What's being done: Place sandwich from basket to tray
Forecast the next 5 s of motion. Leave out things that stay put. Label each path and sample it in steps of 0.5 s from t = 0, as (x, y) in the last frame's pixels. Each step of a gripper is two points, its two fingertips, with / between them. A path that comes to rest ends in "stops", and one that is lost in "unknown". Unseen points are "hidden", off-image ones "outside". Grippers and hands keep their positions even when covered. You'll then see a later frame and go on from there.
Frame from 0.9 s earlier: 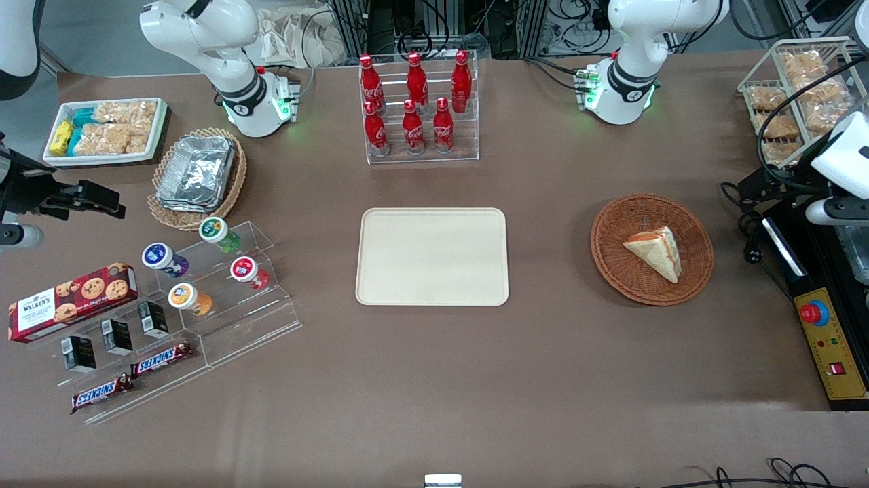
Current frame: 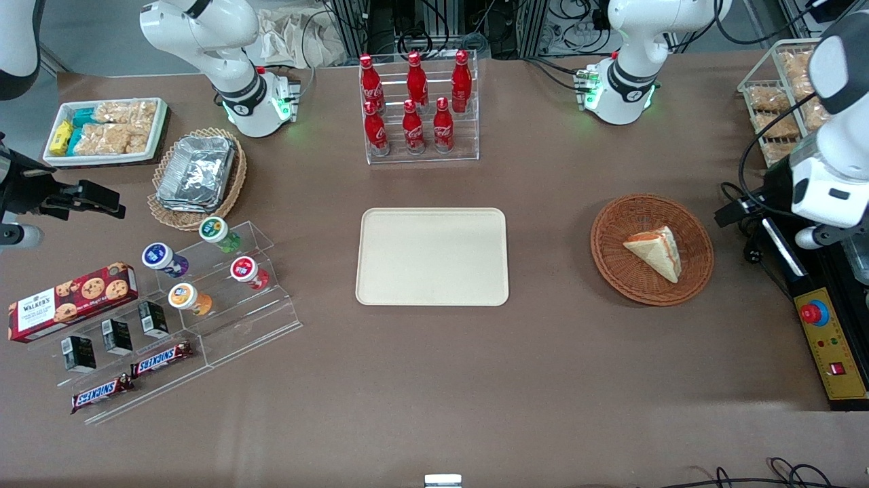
triangular sandwich: (657, 252) (657, 252) (657, 252) (657, 252) (657, 252) (663, 250) (674, 236) (628, 229) (548, 248) (509, 260) (495, 266)
gripper: (719, 224)/(762, 204) (690, 218)/(720, 193) (677, 232)/(699, 205) (664, 247)/(682, 219) (652, 254)/(669, 228) (658, 251)/(665, 239) (676, 228)/(685, 222) (625, 213)/(637, 209) (536, 230)/(547, 229) (498, 245)/(507, 244) (489, 255)/(497, 254)

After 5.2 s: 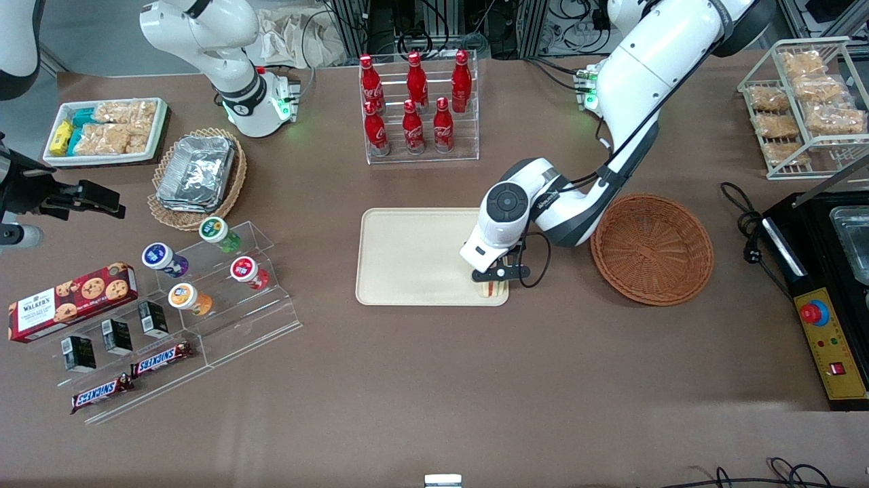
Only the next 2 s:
gripper: (484, 258)/(500, 257) (491, 255)/(529, 247) (579, 241)/(625, 226) (704, 224)/(755, 219) (744, 224)/(797, 224)

